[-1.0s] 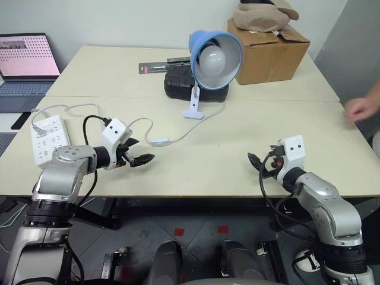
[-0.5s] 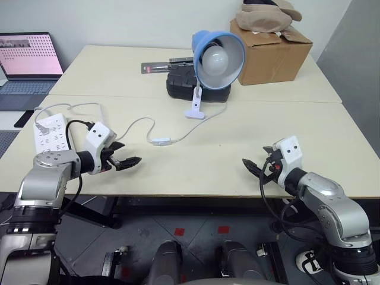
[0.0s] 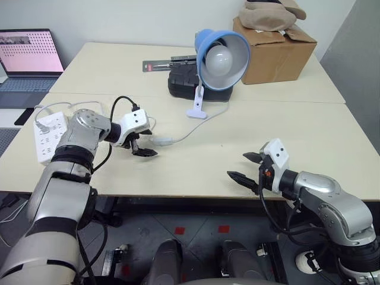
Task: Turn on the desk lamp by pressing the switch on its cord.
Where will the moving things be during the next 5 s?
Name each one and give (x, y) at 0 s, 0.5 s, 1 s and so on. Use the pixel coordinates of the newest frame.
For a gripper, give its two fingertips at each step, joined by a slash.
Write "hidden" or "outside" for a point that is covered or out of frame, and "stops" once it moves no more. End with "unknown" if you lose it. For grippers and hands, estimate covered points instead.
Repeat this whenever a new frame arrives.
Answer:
white inline cord switch: (162, 141) (164, 141) (175, 137) (199, 136) (221, 148) (221, 151) (221, 156) (221, 154) (221, 157) (222, 158) (221, 162)
left gripper: (158, 153)/(152, 133) (163, 147)/(159, 133) (174, 144)/(171, 137) (200, 142)/(198, 140) (223, 155)/(221, 154) (222, 158)/(220, 157) (222, 163)/(220, 162) (223, 162)/(221, 160) (221, 164)/(220, 163) (222, 166)/(220, 165) (221, 172)/(220, 171)
right gripper: (227, 172)/(243, 154) (230, 171)/(249, 156) (229, 168)/(248, 154) (224, 156)/(240, 148) (227, 144)/(229, 142) (217, 148)/(219, 147) (216, 151)/(218, 150) (218, 150)/(220, 148) (214, 154)/(216, 153) (214, 157)/(216, 156) (213, 164)/(215, 163)

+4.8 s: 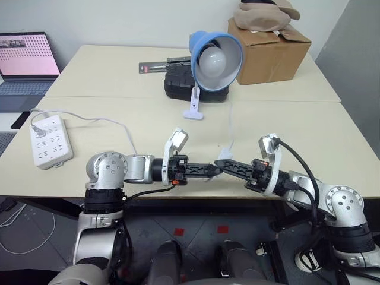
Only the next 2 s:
white inline cord switch: (223, 161) (218, 163) (211, 155) (192, 140) (183, 127)
left gripper: (223, 171)/(221, 170) (220, 174)/(218, 172) (212, 165)/(211, 163) (193, 147)/(188, 142) (179, 133)/(171, 122)
right gripper: (214, 162)/(216, 161) (212, 167)/(214, 166) (230, 175)/(238, 169) (231, 166)/(246, 157) (225, 159)/(244, 149)

